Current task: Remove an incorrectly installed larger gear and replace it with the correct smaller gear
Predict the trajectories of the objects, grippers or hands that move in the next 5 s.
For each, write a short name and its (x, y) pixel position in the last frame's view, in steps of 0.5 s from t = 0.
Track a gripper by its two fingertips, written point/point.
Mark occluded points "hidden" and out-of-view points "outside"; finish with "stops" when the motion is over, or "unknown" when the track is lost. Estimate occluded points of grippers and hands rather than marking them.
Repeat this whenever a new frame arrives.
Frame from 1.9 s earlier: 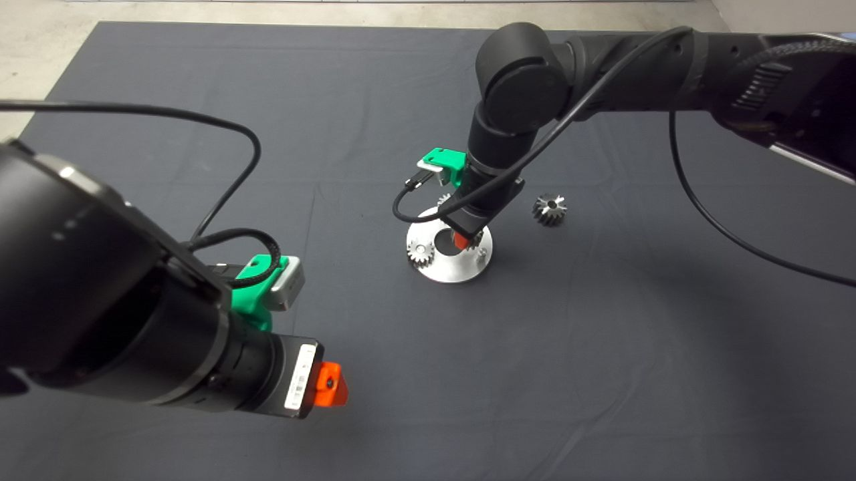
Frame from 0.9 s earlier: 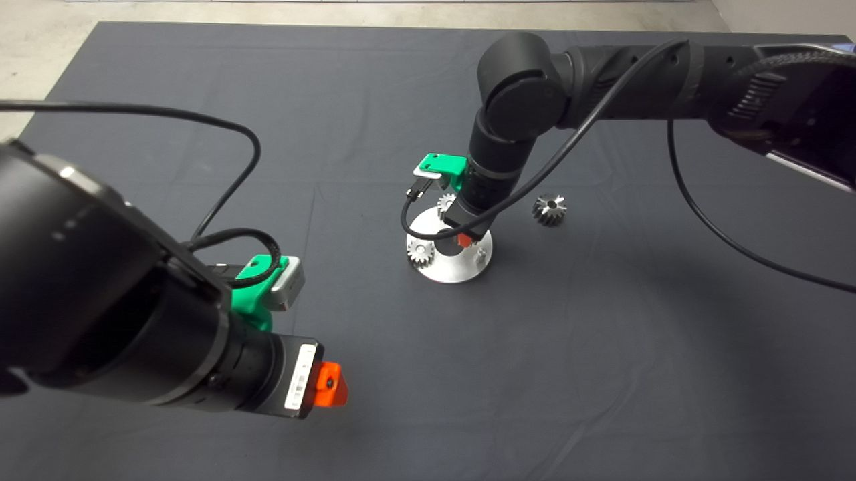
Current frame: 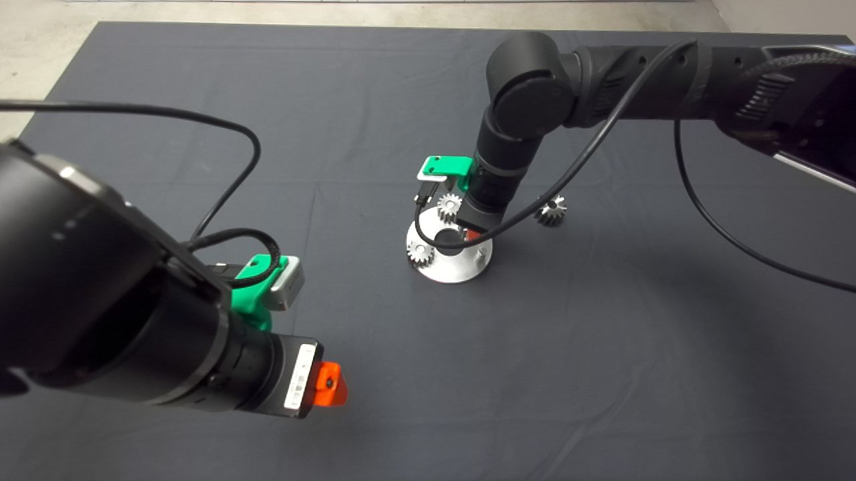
small silver gear: (476, 234) (478, 233) (481, 240) (484, 246) (486, 250) (484, 252) (486, 240) stops
robot's right gripper: (474, 236)/(482, 219) (477, 236)/(484, 218) (481, 242)/(487, 224) (484, 254)/(490, 235) (488, 255)/(493, 236) (487, 257)/(492, 238) (487, 243)/(493, 225) stops

